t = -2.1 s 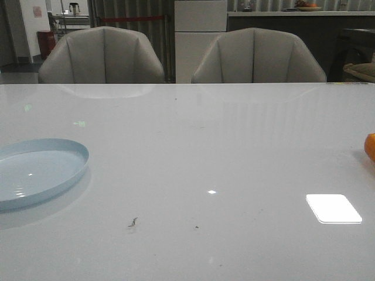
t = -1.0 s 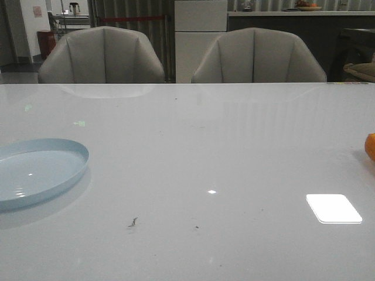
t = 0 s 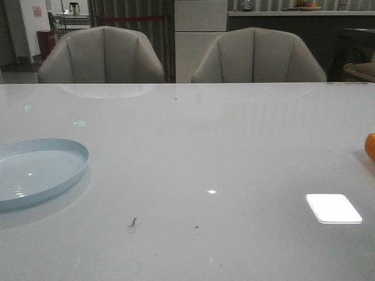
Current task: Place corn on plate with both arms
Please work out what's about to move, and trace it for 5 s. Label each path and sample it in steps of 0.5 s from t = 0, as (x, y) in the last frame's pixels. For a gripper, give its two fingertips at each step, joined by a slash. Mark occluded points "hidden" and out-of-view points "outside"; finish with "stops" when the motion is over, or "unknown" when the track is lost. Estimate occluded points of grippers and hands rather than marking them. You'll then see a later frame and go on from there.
light blue plate: (21, 174) (21, 174) (21, 174) (21, 174) (21, 174) (20, 174) (21, 172) (67, 145) (134, 129) (173, 151) (172, 177)
robot's left gripper: outside outside outside outside outside outside outside (4, 135)/(12, 132) (86, 133)/(93, 130) (122, 151)/(129, 148) (106, 168)/(126, 162)

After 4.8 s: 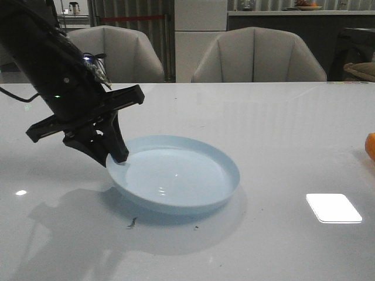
light blue plate: (173, 174) (172, 180) stops
orange corn cob: (374, 154) (374, 154) (374, 154) (374, 154) (374, 154) (374, 154) hidden hidden (320, 117) (236, 151) (187, 171)
robot's left gripper: (115, 166)/(123, 164) (109, 147)/(131, 142) (58, 30)/(76, 31) outside outside outside outside outside stops
robot's right gripper: outside outside outside outside outside outside outside (373, 163)/outside (290, 110)/(316, 105) (185, 158)/(210, 146) (167, 185)/(195, 170)

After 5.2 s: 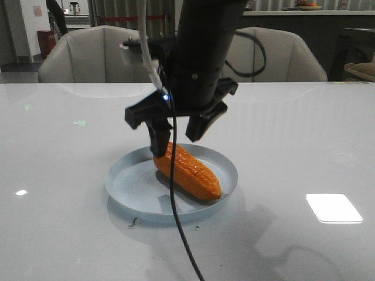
robot's right gripper: (160, 157)/(189, 144) (237, 45)/(270, 43) outside outside outside outside outside outside outside outside outside

